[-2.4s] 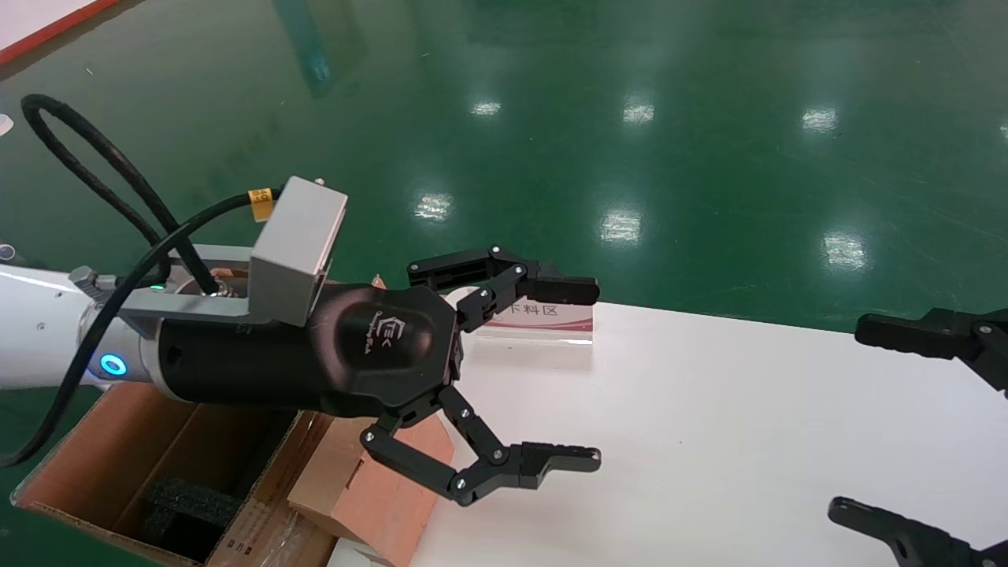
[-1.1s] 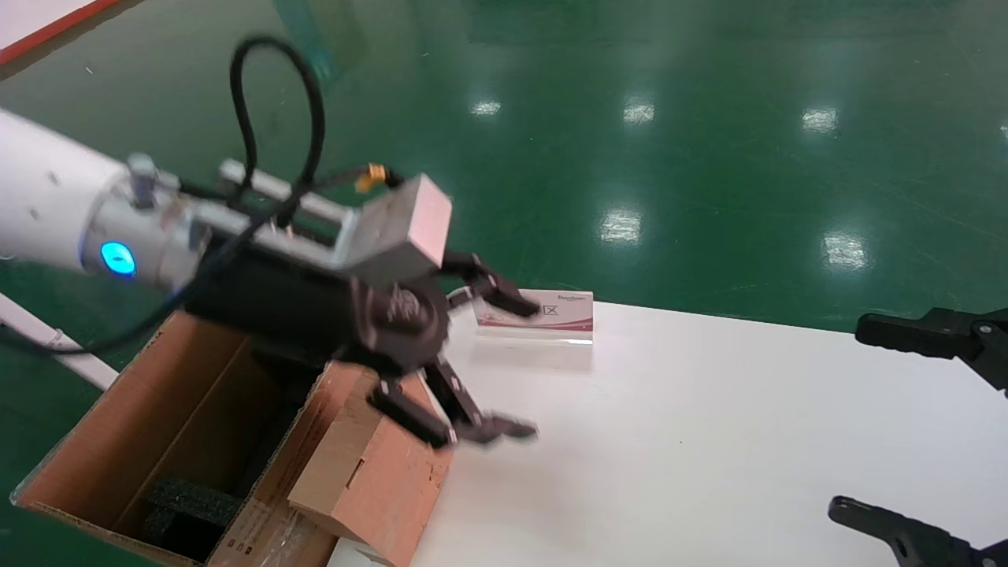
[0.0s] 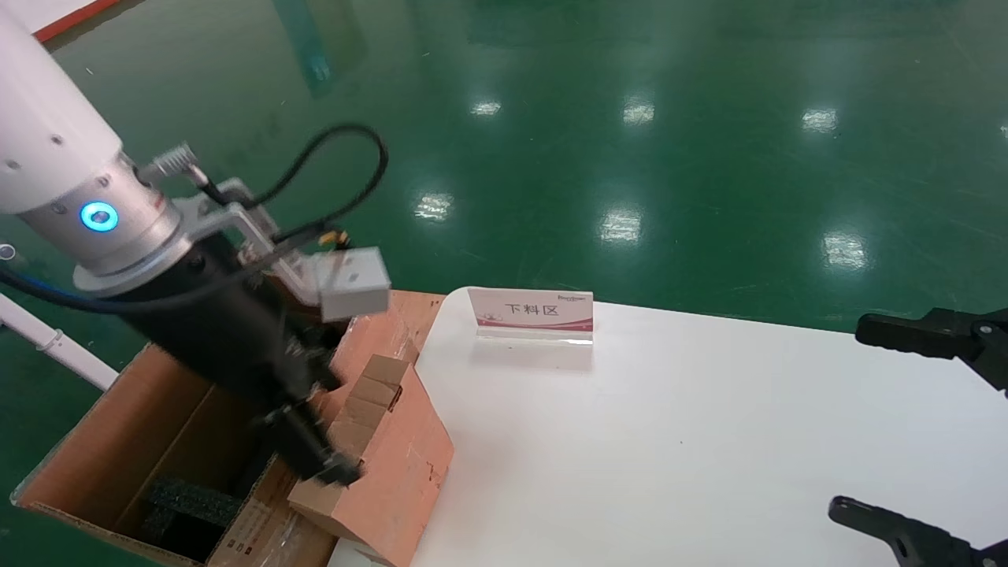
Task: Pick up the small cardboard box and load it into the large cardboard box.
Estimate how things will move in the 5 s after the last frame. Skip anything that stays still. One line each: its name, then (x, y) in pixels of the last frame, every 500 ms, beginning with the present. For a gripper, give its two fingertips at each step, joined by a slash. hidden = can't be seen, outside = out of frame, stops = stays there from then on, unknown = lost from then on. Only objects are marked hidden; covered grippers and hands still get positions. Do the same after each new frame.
small cardboard box: (378, 465) (378, 465) (378, 465) (378, 465) (376, 465) (375, 465) (374, 465) (373, 465) (381, 450) (347, 280) (275, 187)
robot's left gripper: (359, 507)/(359, 424) (312, 544)/(305, 462) (334, 538)/(320, 463) (354, 535)/(336, 466) (355, 535)/(337, 467) (354, 539)/(336, 471) (354, 538)/(336, 472) (353, 532)/(339, 481) (361, 497)/(354, 472) (363, 309)/(354, 293) (242, 256)/(231, 241)
robot's right gripper: (964, 535)/(978, 362) (964, 535)/(978, 362) (964, 535)/(978, 362) (964, 535)/(978, 362) (964, 536)/(978, 362) (964, 535)/(978, 361) (962, 531)/(975, 363) (944, 506)/(957, 373) (925, 460)/(932, 400) (922, 436)/(924, 420) (923, 432)/(924, 424)

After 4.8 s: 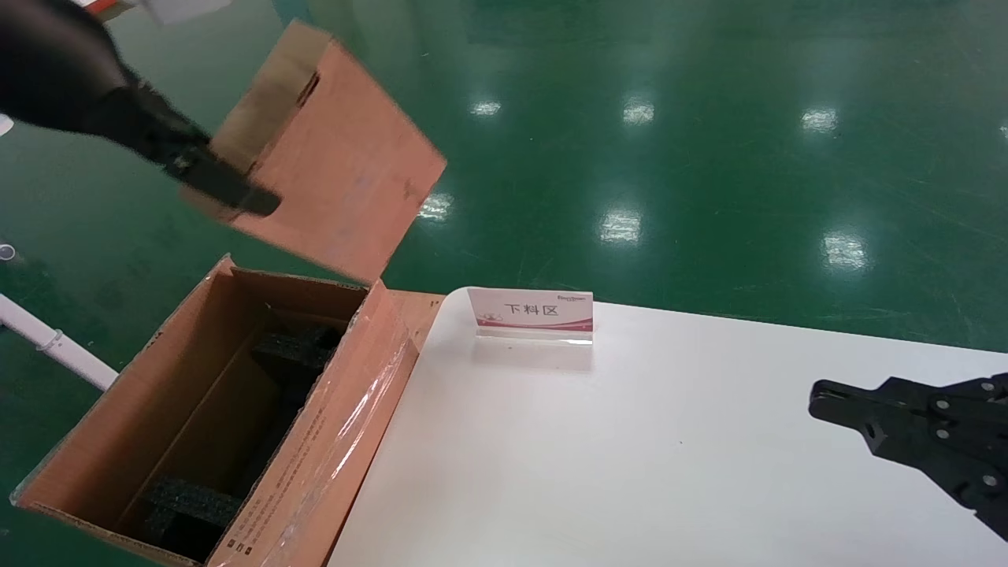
small cardboard box: (320, 154) (208, 236) (197, 296) (187, 356) (173, 384) (157, 391) (157, 391) (160, 391) (165, 379) (175, 367) (179, 379)
robot's left gripper: (292, 245)/(281, 230) (187, 296)/(176, 282) (142, 373)/(131, 360) (161, 416)/(150, 404) (167, 432)/(155, 420) (150, 434)/(138, 423) (147, 426)/(134, 415) (150, 423)/(137, 413) (158, 408)/(149, 401) (169, 393)/(160, 386) (162, 413)/(153, 407)
robot's right gripper: (923, 432)/(924, 424) (922, 436)/(925, 420) (926, 465)/(934, 397) (945, 508)/(959, 372) (962, 533)/(976, 362) stops

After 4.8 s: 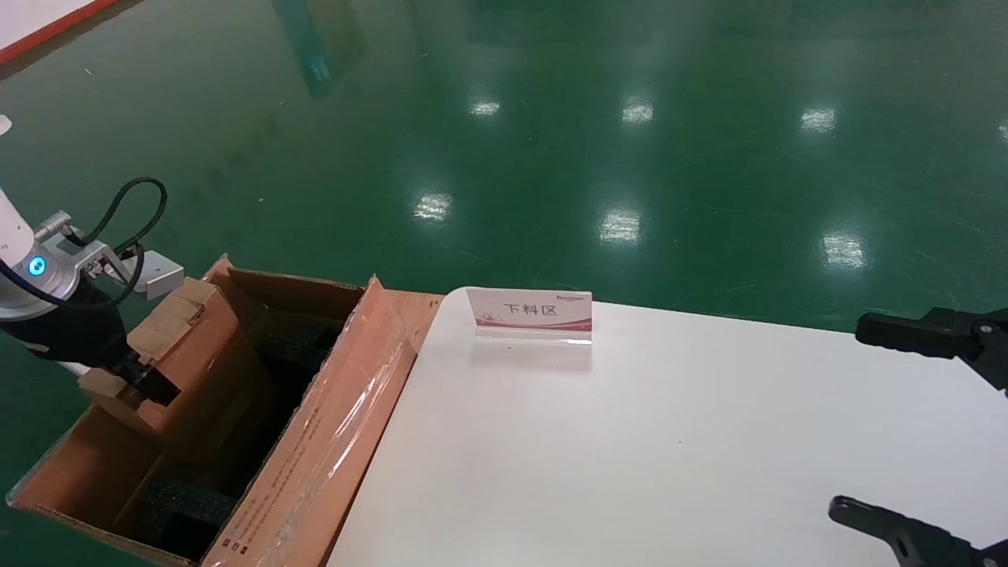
small cardboard box: (181, 373) (175, 387) (169, 402) (208, 420) (255, 443) stops
robot's left gripper: (166, 404)/(157, 398) (157, 423)/(149, 417) (156, 428)/(144, 420) (162, 432)/(135, 414) (208, 394)/(172, 360) (315, 335)/(287, 284) (394, 353)/(375, 292) (508, 410)/(501, 333) (602, 468)/(604, 364) (635, 491)/(643, 355) (591, 477)/(598, 321)

